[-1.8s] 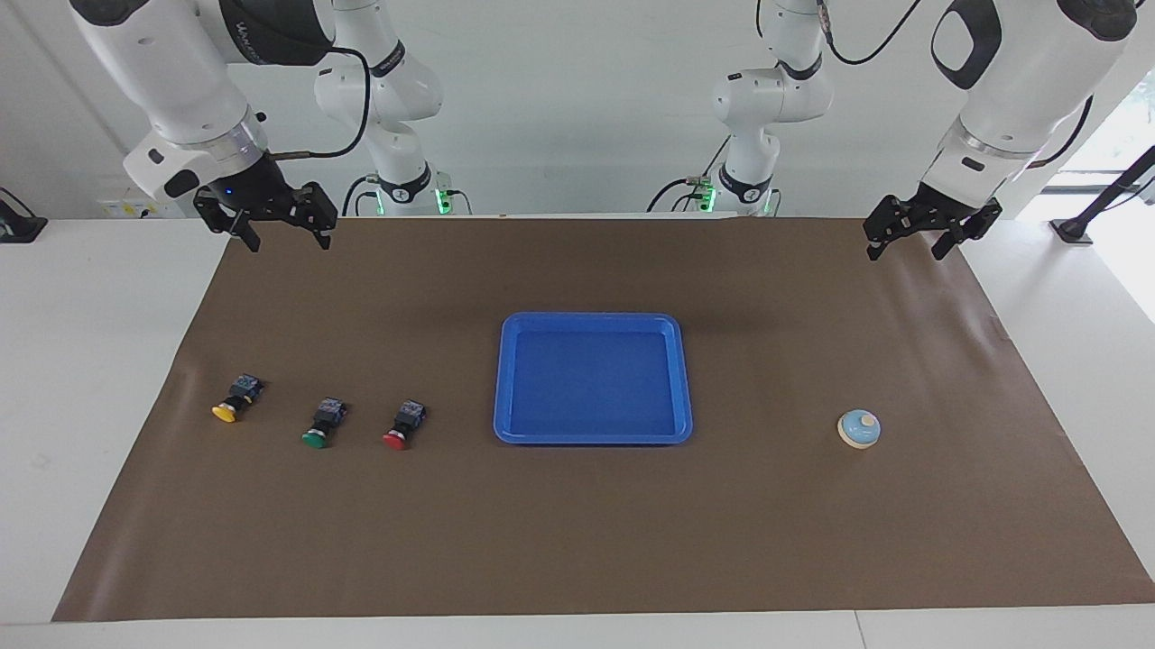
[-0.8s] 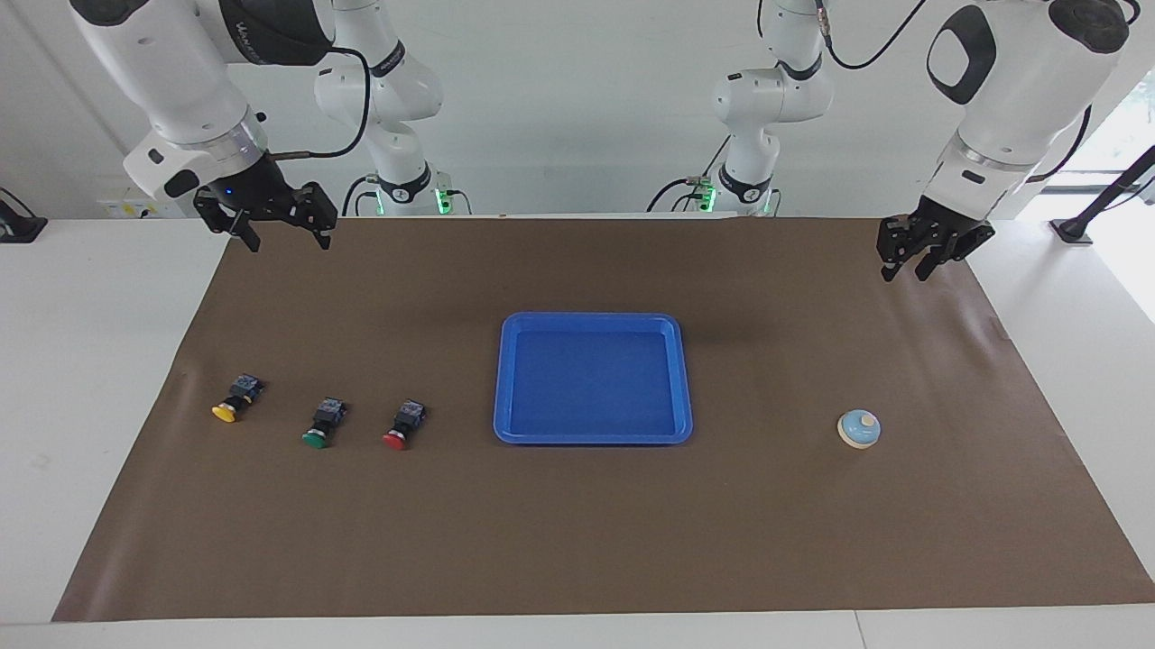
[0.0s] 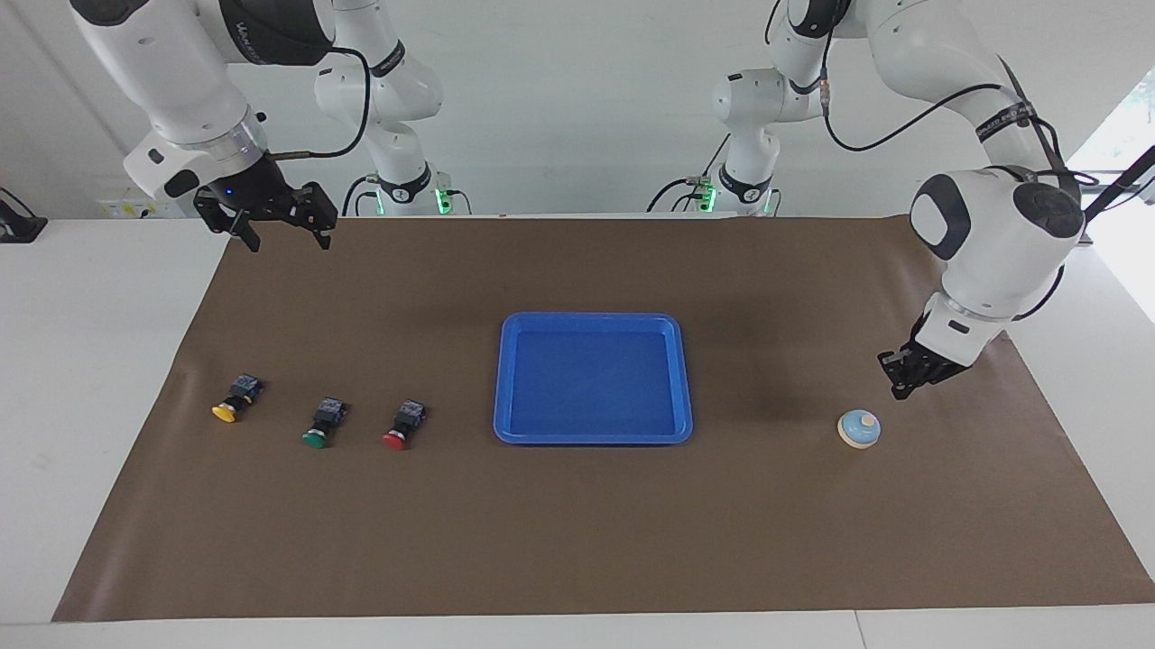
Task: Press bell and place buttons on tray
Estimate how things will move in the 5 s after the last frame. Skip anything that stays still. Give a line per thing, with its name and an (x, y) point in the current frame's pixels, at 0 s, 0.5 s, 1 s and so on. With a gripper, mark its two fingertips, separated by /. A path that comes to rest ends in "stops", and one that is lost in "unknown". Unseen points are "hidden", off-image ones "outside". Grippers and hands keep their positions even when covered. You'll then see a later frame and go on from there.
robot's left gripper: (902, 393)/(903, 393) (891, 417)/(891, 417) (878, 418)/(879, 418) (871, 420)/(872, 420) (882, 401)/(887, 400) (895, 298)/(948, 295) (880, 254)/(939, 251) (866, 246)/(924, 245) stops
robot's right gripper: (258, 245)/(323, 244) (258, 245)/(323, 244) (258, 245)/(323, 244) (258, 245)/(323, 244) (258, 245)/(323, 244) (258, 245)/(323, 244) (258, 245)/(323, 244) (258, 245)/(323, 244) (247, 245)/(312, 245) (250, 246)/(315, 246) (288, 290)/(349, 293)

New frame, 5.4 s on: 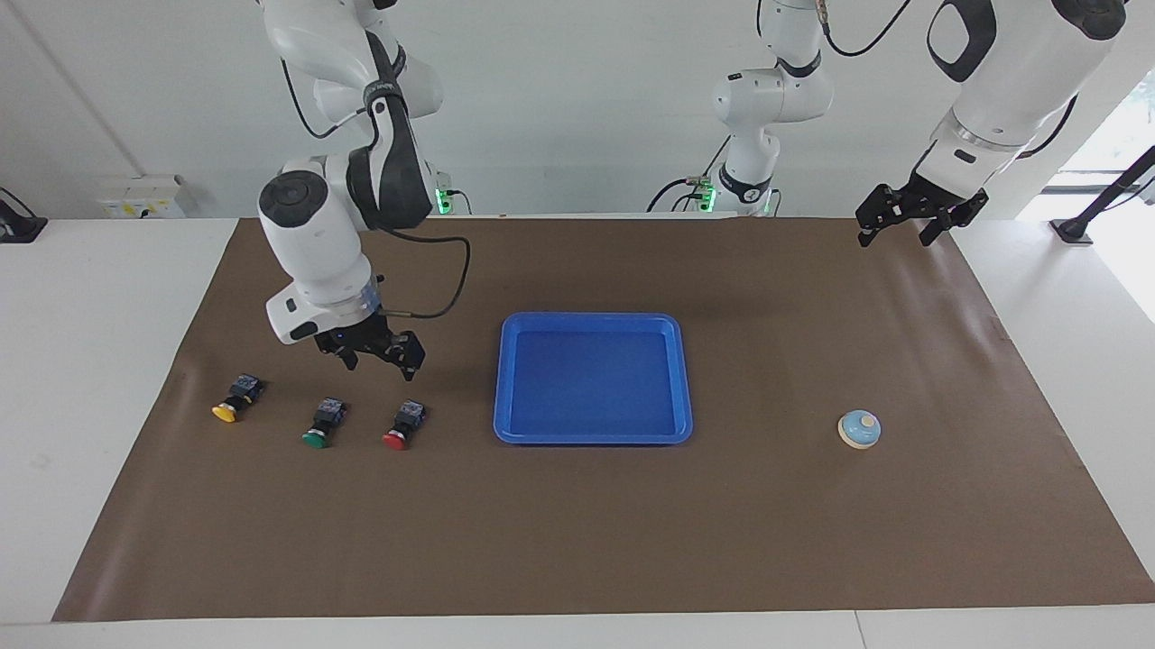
red push button: (404, 424) (404, 424) (405, 424) (411, 425) (435, 405) (511, 379) (543, 385) stops
robot's right gripper: (353, 362)/(406, 371) (385, 413)/(432, 426) (391, 425)/(428, 436) (401, 428)/(421, 434) (412, 403)/(433, 410) (506, 379)/(529, 383) (528, 393)/(548, 396) (524, 387)/(556, 395) (453, 374)/(501, 392) (319, 386)/(370, 403) (299, 407)/(347, 417)

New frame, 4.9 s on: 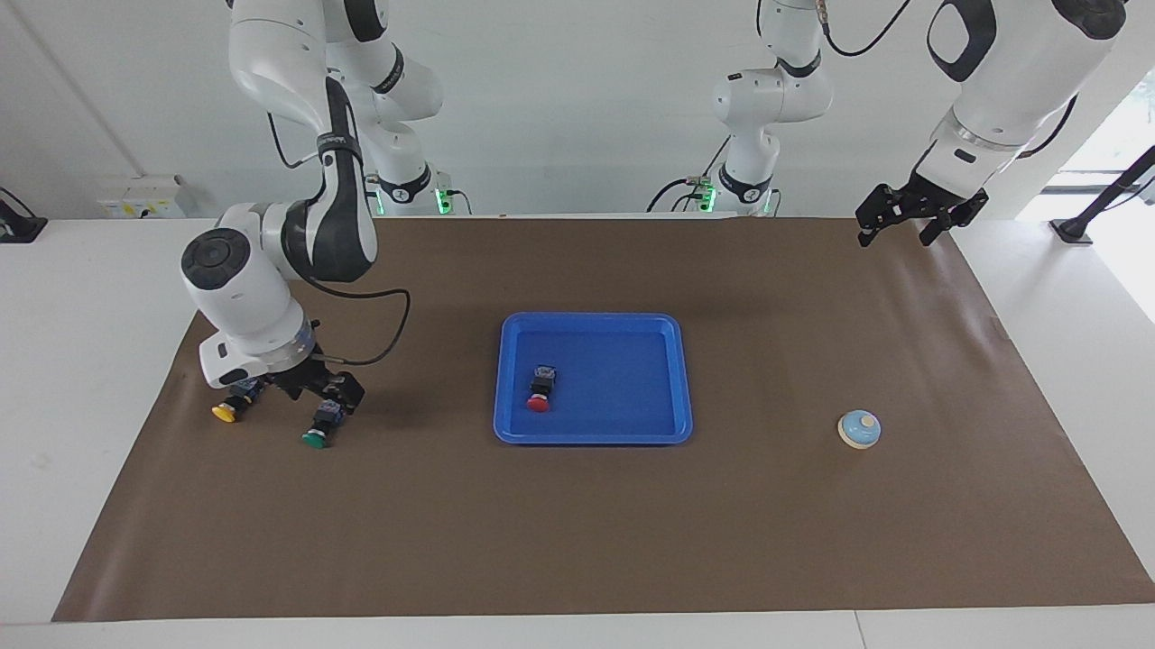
green push button: (323, 422) (323, 422) (385, 409) (468, 386) (549, 367) (576, 373) (594, 382) stops
robot's right gripper: (292, 403)/(341, 415) (315, 416)/(352, 423) (328, 417)/(348, 420) (409, 392)/(433, 396) (550, 361)/(573, 364) (576, 378)/(597, 380) (584, 381)/(605, 383) (547, 369)/(595, 379) (395, 384)/(448, 401) (251, 395)/(304, 407) (212, 395)/(260, 405)

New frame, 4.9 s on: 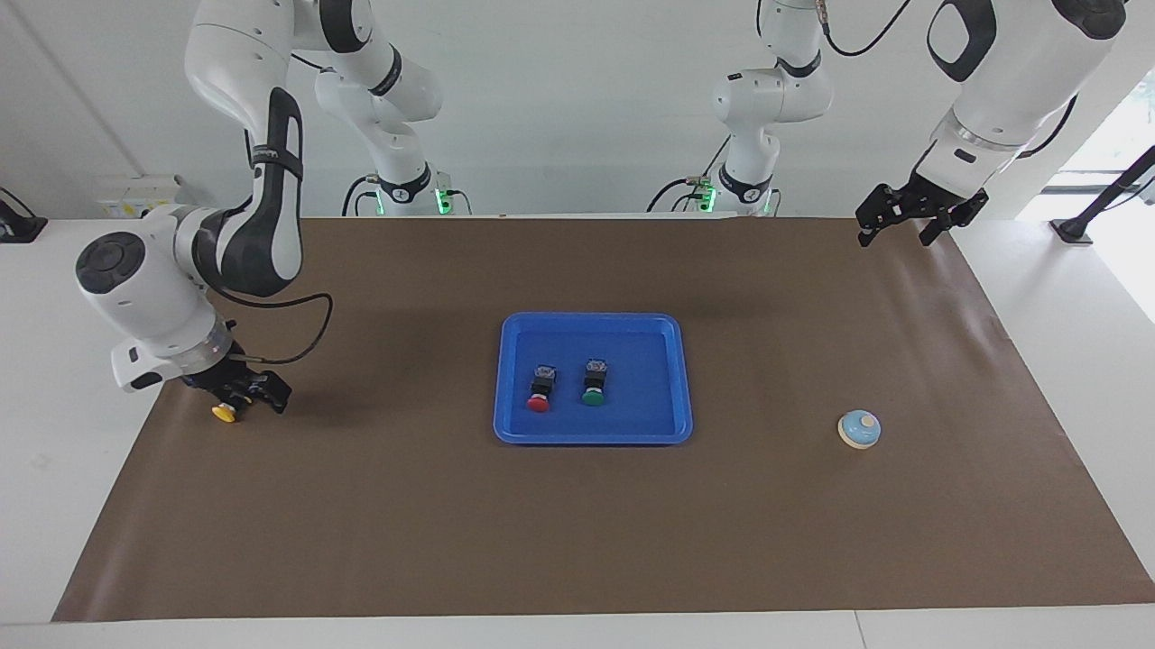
yellow push button: (236, 398) (236, 398) (243, 400) (290, 396) (436, 375) (567, 357) (618, 360) (633, 370) stops
robot's right gripper: (214, 394)/(263, 405) (217, 394)/(262, 405) (237, 399)/(257, 402) (285, 393)/(307, 396) (436, 369)/(459, 375) (564, 356)/(585, 362) (616, 361)/(636, 366) (624, 371)/(643, 376) (614, 360)/(655, 371) (556, 350)/(606, 370) (426, 351)/(485, 365)

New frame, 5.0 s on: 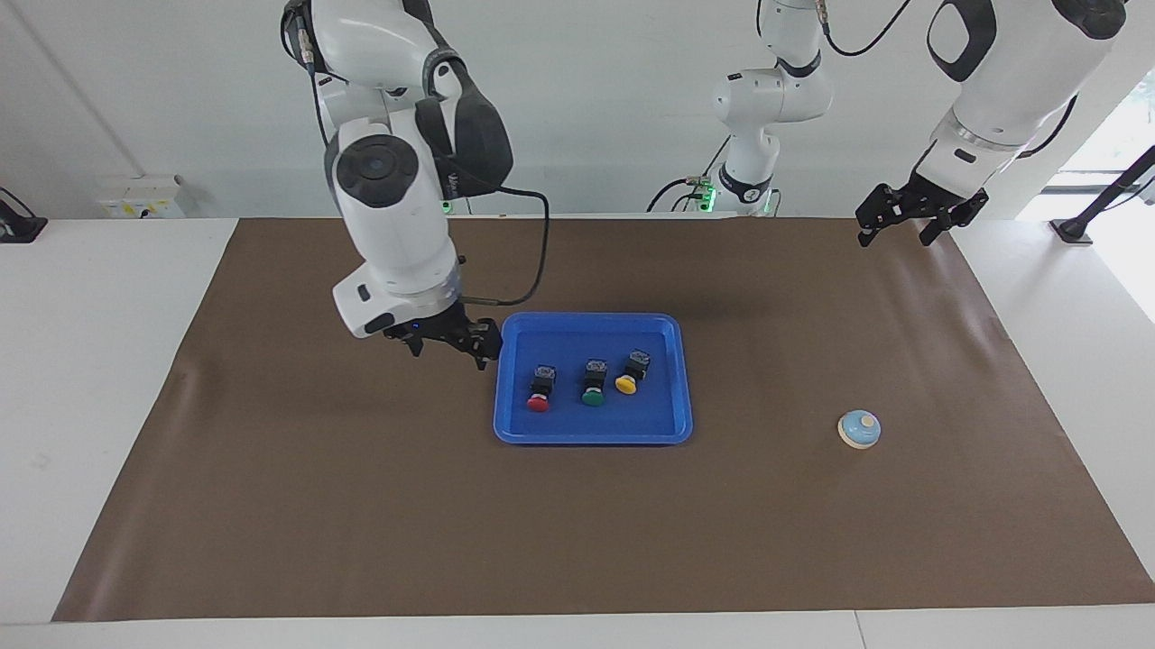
robot's left gripper: (866, 241)/(924, 239) (866, 241)/(924, 239) (866, 241)/(924, 239) (866, 241)/(924, 239) (866, 241)/(924, 239) (866, 241)/(924, 239) (865, 242)/(923, 240) (870, 248)/(926, 247) (894, 305)/(902, 304) (890, 401)/(890, 401) (883, 424)/(884, 424)
robot's right gripper: (419, 351)/(478, 364) (324, 348)/(388, 353) (247, 303)/(310, 305) (235, 243)/(296, 244) (231, 239)/(295, 240) (225, 243)/(291, 243) (231, 239)/(295, 239) stops

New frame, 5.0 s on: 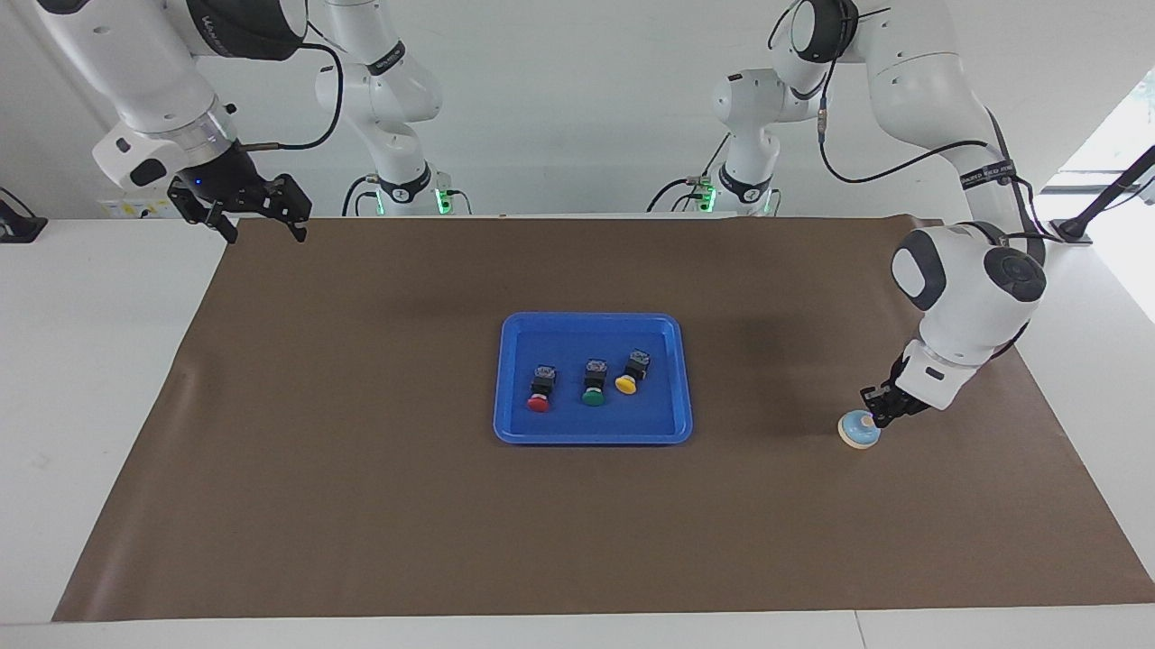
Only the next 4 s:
robot's left gripper: (883, 424)/(883, 424) (876, 421)/(876, 421) (873, 423)/(874, 423) (888, 401)/(888, 401) (913, 297)/(934, 295) (895, 235)/(955, 231) (883, 233)/(942, 229) (873, 230)/(931, 227) (871, 228)/(929, 226)

